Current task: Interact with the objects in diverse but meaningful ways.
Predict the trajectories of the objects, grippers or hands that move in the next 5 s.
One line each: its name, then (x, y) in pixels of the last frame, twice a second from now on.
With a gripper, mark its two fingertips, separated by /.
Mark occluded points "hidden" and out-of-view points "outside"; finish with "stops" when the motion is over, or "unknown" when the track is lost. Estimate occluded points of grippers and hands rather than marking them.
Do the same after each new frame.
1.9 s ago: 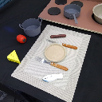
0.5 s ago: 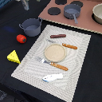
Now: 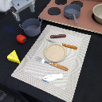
gripper: (19, 16)/(32, 8) (11, 29)/(25, 21) (6, 40)/(18, 30) (4, 46)/(16, 35) (3, 51)/(15, 41) (4, 55)/(15, 45) (7, 56)/(18, 46) (7, 59)/(17, 49) (10, 60)/(19, 50) (8, 62)/(18, 51) (11, 60)/(16, 54)

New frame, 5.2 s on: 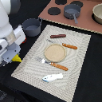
yellow cheese wedge: (15, 56) (19, 51) (33, 44) (47, 38) (56, 37) (57, 46) (57, 49) (57, 51) stops
gripper: (11, 60)/(16, 54) (14, 53)/(20, 46) (26, 41)/(31, 34) (42, 34)/(45, 27) (52, 41)/(55, 34) (54, 49)/(56, 42) (54, 51)/(56, 44) (54, 54)/(56, 47) (58, 55)/(60, 46) (60, 55)/(63, 41) (53, 61)/(56, 47)

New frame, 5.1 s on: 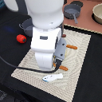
gripper: (52, 63)/(55, 48) (48, 73)/(51, 57) (53, 80)/(55, 64) (51, 81)/(52, 66) (52, 84)/(53, 69) (53, 84)/(54, 70) (54, 80)/(54, 75) (50, 79)/(51, 74) (43, 77)/(44, 71) (37, 70)/(38, 64) (30, 66)/(32, 61)

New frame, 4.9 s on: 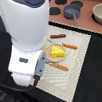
gripper: (31, 67)/(33, 61) (25, 68)/(27, 62) (22, 65)/(24, 59) (20, 60)/(22, 54) (19, 60)/(21, 56) (16, 62)/(18, 57) (16, 65)/(20, 54) (28, 57)/(32, 44) (45, 42)/(46, 30) (54, 32)/(54, 22) (55, 25)/(53, 16)

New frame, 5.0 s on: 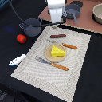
brown toy sausage: (58, 36) (58, 36) (58, 36) (58, 36) (58, 36) (58, 36) (60, 36) (62, 33) (63, 21) (57, 17) (51, 28)
gripper: (55, 25)/(53, 16) (57, 27)/(54, 17) (57, 31)/(54, 22) (59, 36)/(56, 27) (61, 38)/(59, 29) (62, 38)/(61, 32) (63, 37)/(63, 35) (68, 33)/(67, 31) (68, 21)/(68, 19) (63, 16)/(62, 14) (56, 26)/(56, 23)

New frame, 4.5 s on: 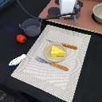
brown toy sausage: (57, 17) (51, 28) (48, 36) hidden hidden hidden (37, 69) stops
gripper: (63, 16)/(62, 14) (56, 26)/(56, 23) (53, 41)/(53, 38) (45, 59)/(45, 56) (40, 66)/(40, 63) (38, 70)/(41, 59) (40, 67)/(44, 51) (42, 49)/(44, 35) (48, 33)/(47, 21) (51, 22)/(48, 13) (48, 23)/(41, 15)

